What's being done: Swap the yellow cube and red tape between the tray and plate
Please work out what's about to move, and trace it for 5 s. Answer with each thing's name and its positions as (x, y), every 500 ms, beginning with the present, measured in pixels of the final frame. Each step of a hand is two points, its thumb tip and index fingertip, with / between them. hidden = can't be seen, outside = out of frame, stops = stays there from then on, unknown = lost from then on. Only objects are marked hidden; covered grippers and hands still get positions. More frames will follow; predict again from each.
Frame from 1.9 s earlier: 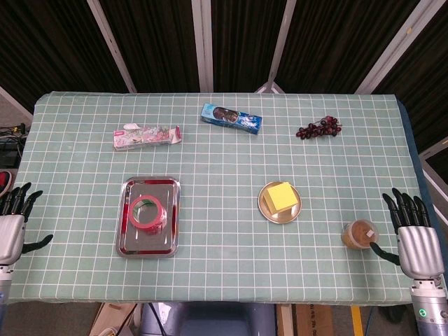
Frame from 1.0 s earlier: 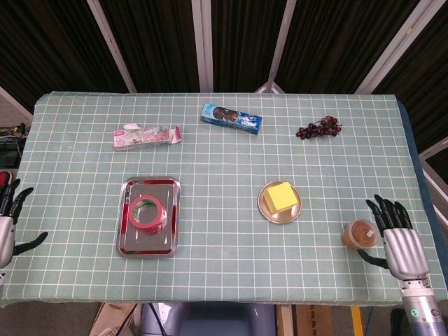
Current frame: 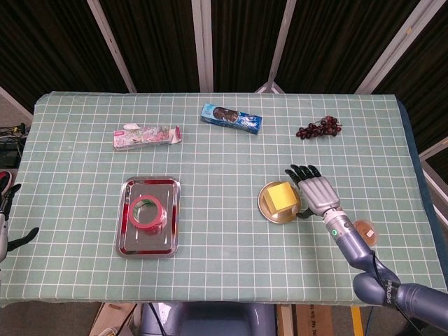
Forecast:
yellow cube: (281, 197) (279, 198) (279, 199) (263, 194) (237, 191) (219, 186) stops
left robot hand: (38, 228)/(20, 184) (38, 228)/(20, 185) (38, 228)/(20, 185) (35, 227)/(7, 184) (29, 226)/(0, 184) (23, 224)/(0, 183) (29, 225)/(0, 183) (61, 230)/(53, 184) (112, 233)/(123, 186) (136, 235)/(155, 190) (140, 235)/(160, 194)
right robot hand: (297, 214)/(285, 171) (288, 214)/(277, 177) (281, 211)/(273, 184) (265, 207)/(257, 179) (239, 203)/(230, 176) (221, 199)/(212, 172) (231, 193)/(215, 153) (283, 211)/(274, 163) (334, 251)/(337, 199) (355, 265)/(363, 213) (356, 264)/(367, 212)

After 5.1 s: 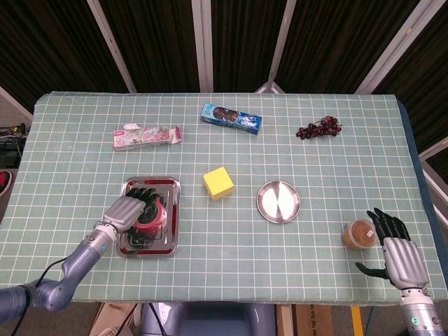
yellow cube: (218, 183) (218, 183) (218, 183) (219, 182) (219, 180) (219, 180) (219, 180) (219, 180) (219, 183) (216, 183) (201, 174)
red tape roll: (146, 212) (145, 212) (155, 205) (196, 214) (219, 226) stops
left robot hand: (141, 235)/(160, 195) (144, 231)/(160, 200) (155, 223)/(169, 190) (192, 233)/(211, 199) (214, 245)/(237, 210) (217, 218)/(237, 176) (215, 196)/(234, 158) (216, 200)/(231, 164) (222, 201)/(236, 170) (222, 198)/(231, 177) (207, 188)/(215, 169)
right robot hand: (356, 263)/(367, 211) (356, 261)/(370, 209) (358, 259)/(373, 207) (361, 257)/(378, 206) (366, 258)/(384, 207) (365, 258)/(382, 208) (372, 255)/(390, 206) (373, 255)/(392, 206) (373, 255)/(392, 207) (375, 253)/(396, 205) (374, 253)/(396, 205)

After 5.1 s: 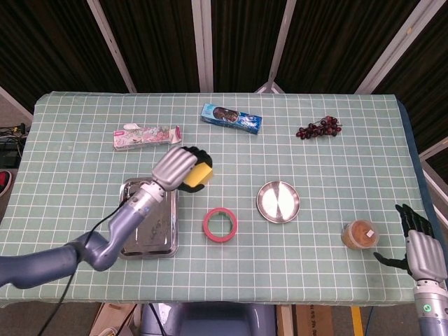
yellow cube: (197, 172) (138, 200) (128, 209) stops
red tape roll: (220, 225) (220, 225) (220, 225) (220, 225) (220, 225) (220, 225) (220, 225) (220, 225) (225, 219) (260, 198) (275, 199)
left robot hand: (204, 186)/(211, 167) (143, 212)/(151, 193) (138, 220)/(148, 189) (120, 220)/(123, 180) (81, 221)/(71, 181) (62, 222)/(49, 181) (57, 220)/(43, 179) (57, 219)/(43, 178) (56, 218)/(41, 178) (54, 218)/(38, 177) (52, 217)/(35, 177)
right robot hand: (374, 253)/(395, 205) (369, 254)/(390, 206) (369, 254)/(390, 206) (334, 254)/(344, 205) (276, 253)/(266, 203) (234, 250)/(219, 202) (220, 248)/(205, 202) (218, 246)/(204, 203) (221, 237)/(212, 204) (254, 216)/(249, 181) (270, 216)/(265, 183)

